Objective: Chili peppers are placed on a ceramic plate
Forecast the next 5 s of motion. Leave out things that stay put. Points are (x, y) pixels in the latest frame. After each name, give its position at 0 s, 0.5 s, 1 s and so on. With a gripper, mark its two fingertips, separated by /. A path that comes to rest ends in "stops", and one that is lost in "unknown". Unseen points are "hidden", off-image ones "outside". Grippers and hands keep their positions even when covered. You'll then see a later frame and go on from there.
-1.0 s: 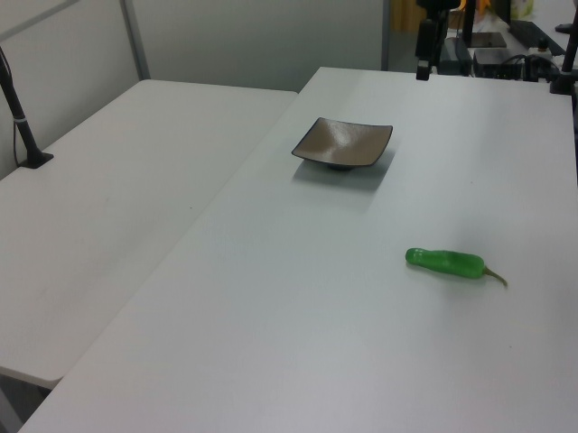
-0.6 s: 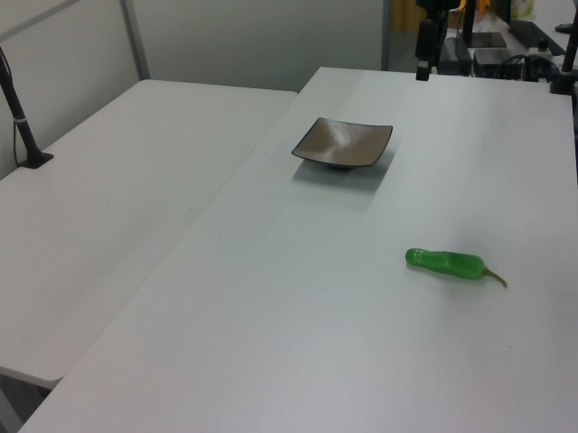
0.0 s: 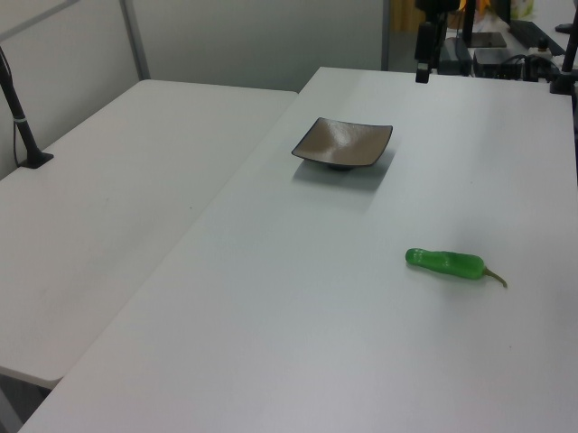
green chili pepper: (449, 263) (449, 263) (449, 263) (449, 263) (449, 263) (449, 263) (449, 263) (449, 263) (451, 263) (449, 249) (438, 164)
gripper: (431, 69)/(421, 83) (424, 86)/(419, 102) (439, 115)/(440, 134) (461, 160)/(467, 182) (455, 188)/(459, 212) (452, 214)/(453, 240) (445, 234)/(445, 260) (444, 247)/(445, 273) (445, 261)/(446, 275) (444, 253)/(444, 263) (433, 171)/(432, 179)

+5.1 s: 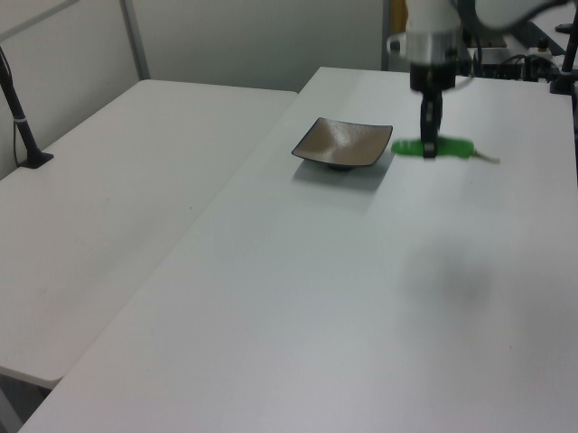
green chili pepper: (436, 148) (430, 96) (402, 93) (363, 98) (342, 111) (334, 128) (333, 139) stops
gripper: (431, 153)/(430, 161) (425, 101)/(424, 107) (395, 96)/(391, 101) (356, 96)/(351, 101) (337, 111)/(330, 116) (332, 124)/(325, 128) (337, 121)/(320, 130) (344, 86)/(325, 95) (422, 48)/(406, 55) (455, 43)/(447, 52) (432, 64)/(424, 77)

